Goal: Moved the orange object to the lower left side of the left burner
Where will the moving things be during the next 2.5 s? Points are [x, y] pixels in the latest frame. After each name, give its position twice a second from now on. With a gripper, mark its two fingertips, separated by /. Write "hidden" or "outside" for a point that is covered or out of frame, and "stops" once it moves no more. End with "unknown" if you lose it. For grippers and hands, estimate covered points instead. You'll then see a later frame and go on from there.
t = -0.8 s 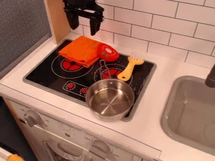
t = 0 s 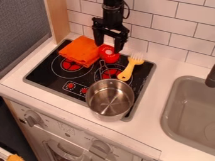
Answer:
red toy tomato half: [109, 53] [111, 53] [113, 53] [107, 41] [63, 48] [46, 60]
black robot gripper: [99, 46]/[117, 53] [99, 50]/[117, 58] [102, 53]/[116, 59] [96, 42]/[109, 47] [54, 48]/[68, 52] [33, 62]/[48, 65]

